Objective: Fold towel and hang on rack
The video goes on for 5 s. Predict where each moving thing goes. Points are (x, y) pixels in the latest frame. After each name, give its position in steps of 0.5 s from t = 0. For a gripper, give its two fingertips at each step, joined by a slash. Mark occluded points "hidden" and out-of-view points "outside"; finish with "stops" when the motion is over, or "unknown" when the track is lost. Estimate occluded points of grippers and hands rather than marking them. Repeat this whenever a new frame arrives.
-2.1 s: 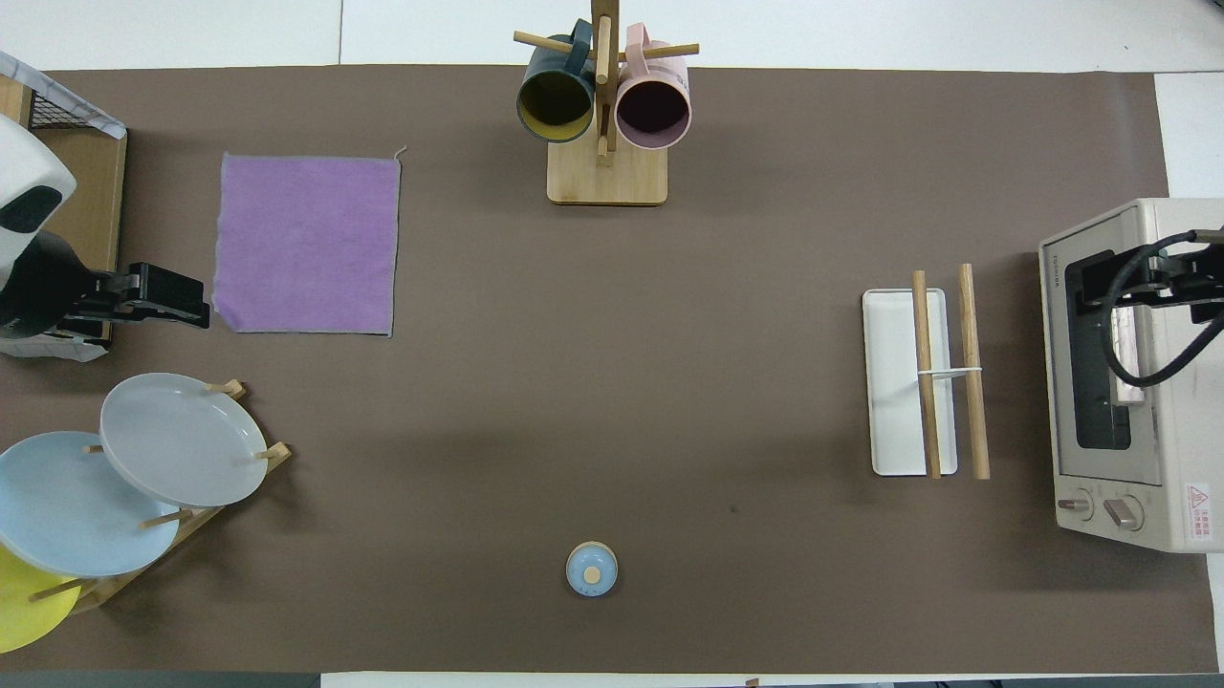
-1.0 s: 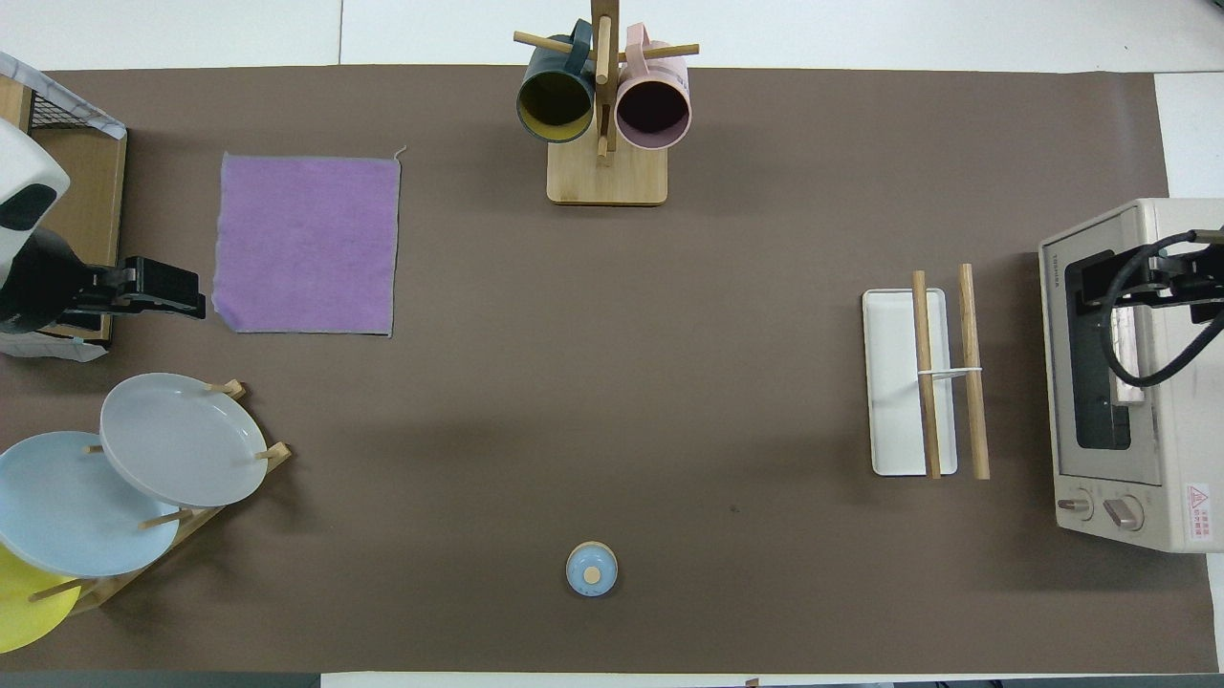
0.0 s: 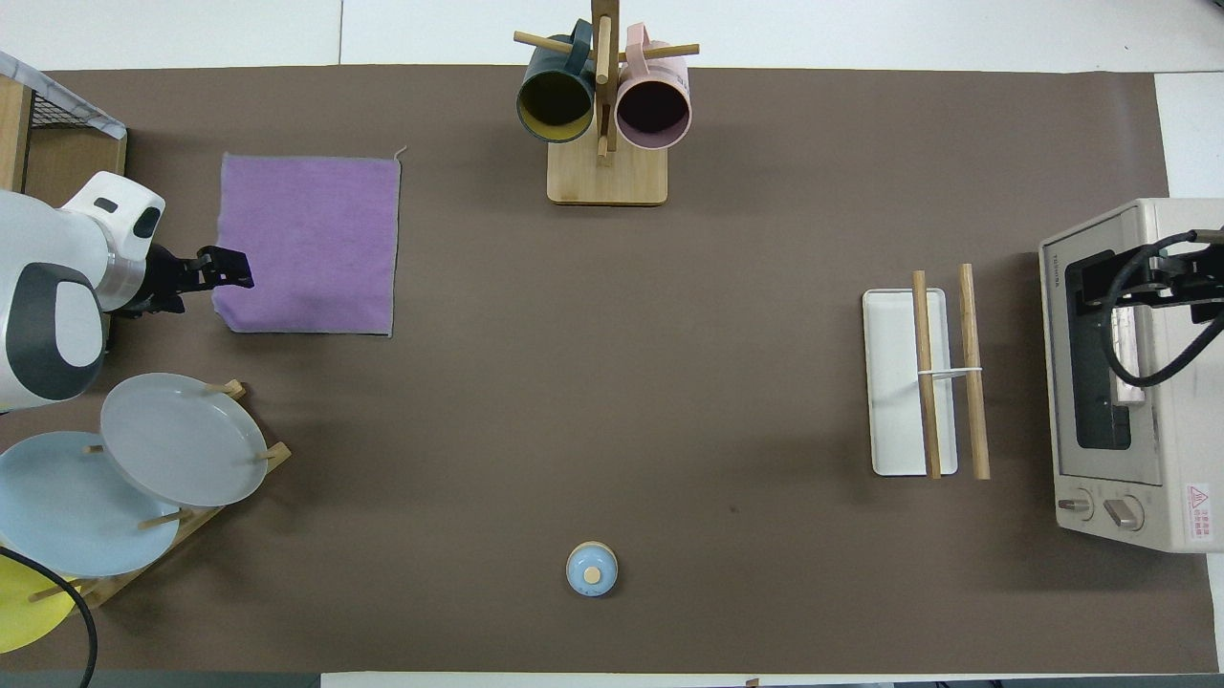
purple and grey towel: (308, 245) (308, 245) (308, 245) (308, 245) (308, 245) (308, 245) (306, 245) (340, 256) (364, 264) stops
robot's left gripper: (244, 278)/(180, 302) (249, 288)/(194, 312) (235, 297)/(197, 315) (232, 295)/(202, 310) (230, 299)/(213, 307) (220, 300)/(219, 300) (220, 279)/(219, 279) (373, 329)/(371, 329) (369, 329)/(367, 329) (382, 332)/(380, 332) (415, 326)/(362, 320)

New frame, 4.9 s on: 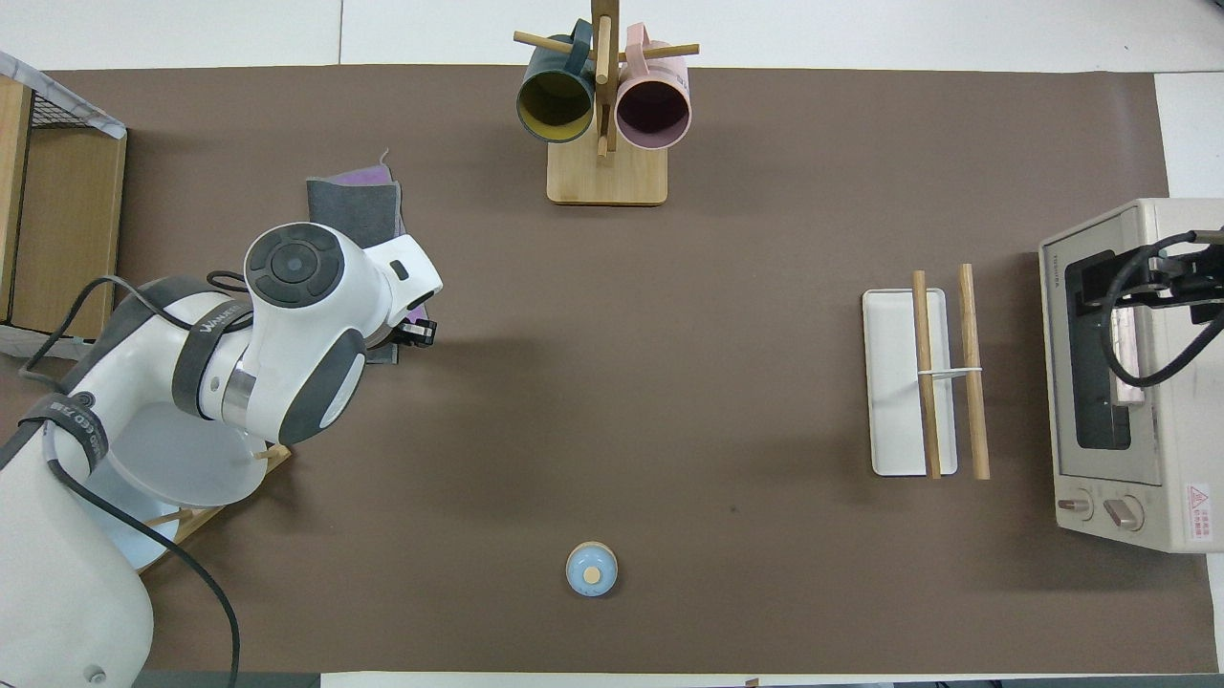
purple and grey towel: (365, 266) (365, 266) (365, 266) (365, 266) (365, 266) (365, 266) (364, 267) (352, 283) (389, 297) (453, 328) (518, 345)
robot's left gripper: (409, 334)/(371, 327) (383, 302)/(316, 301) (355, 303)/(297, 306) (361, 302)/(314, 306) (354, 304)/(323, 307) (335, 306)/(334, 306) (331, 305)/(330, 305) (311, 288)/(310, 289) (370, 273)/(369, 275) (445, 292)/(444, 294) (495, 303)/(495, 305)
robot's right gripper: (1197, 309)/(1087, 302) (1197, 309)/(1087, 302) (1196, 311)/(1087, 304) (1200, 315)/(1091, 308) (1174, 322)/(1068, 323) (1104, 339)/(1010, 336) (1027, 344)/(947, 315) (922, 365)/(860, 302) (762, 356)/(734, 258) (642, 397)/(630, 295) (586, 392)/(585, 294)

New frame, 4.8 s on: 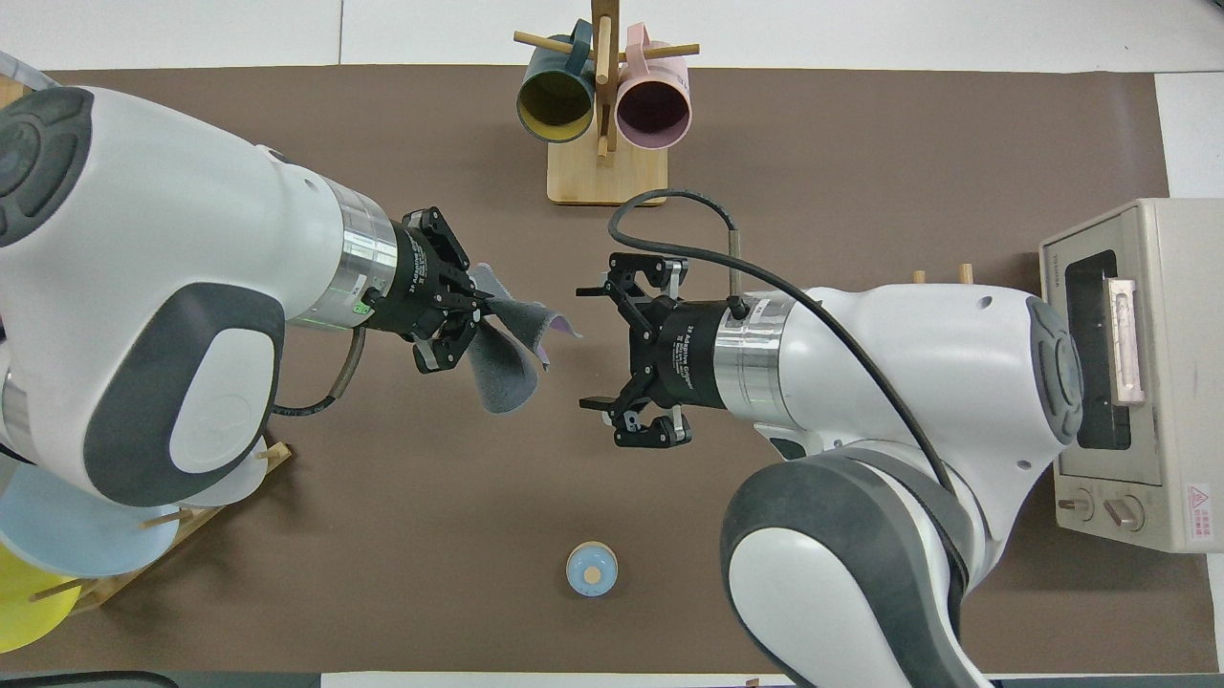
purple and grey towel: (511, 346) (528, 344) (535, 348) (538, 353) (550, 344) (565, 363) (667, 398) (828, 403) (916, 387) (943, 375) (966, 371)
robot's left gripper: (483, 302)/(483, 304) (515, 310)/(516, 312) (528, 316)/(529, 318) (528, 315)/(529, 317) (527, 310)/(532, 326) (481, 260)/(488, 352) (359, 230)/(338, 321) (285, 227)/(233, 298) (247, 261)/(165, 294) (233, 319)/(140, 328) (212, 328)/(112, 336)
robot's right gripper: (592, 394)/(589, 295) (568, 391)/(568, 294) (564, 380)/(560, 295) (561, 332)/(561, 320) (565, 324)/(565, 322) (564, 347)/(564, 345) (705, 385)/(703, 384) (861, 362)/(860, 361) (957, 365)/(955, 365) (1023, 353)/(1021, 353) (1047, 356)/(1045, 356)

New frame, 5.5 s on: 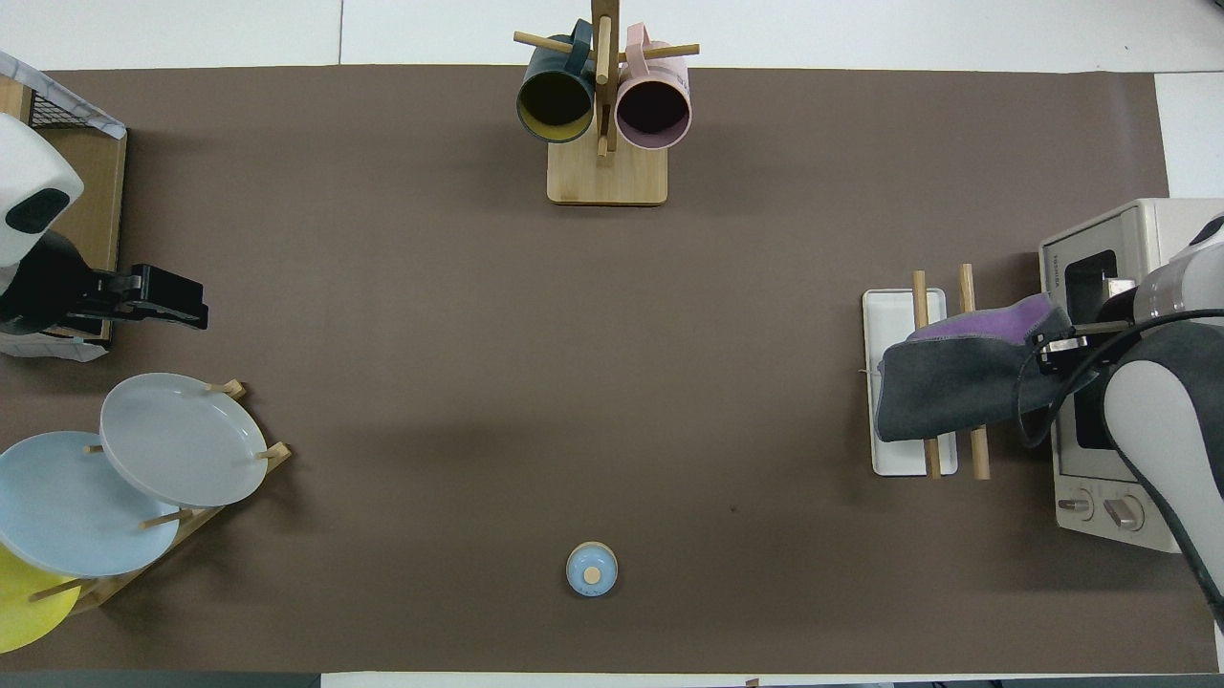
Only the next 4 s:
purple and grey towel: (966, 371) (946, 376) (933, 378) stops
robot's right gripper: (1049, 360)/(1047, 361) (1081, 358)/(1029, 363) (1137, 333)/(1046, 344) (1172, 315)/(1064, 321) (1168, 303)/(1061, 307) (1173, 307)/(1065, 310) (1179, 308)/(1071, 309) stops

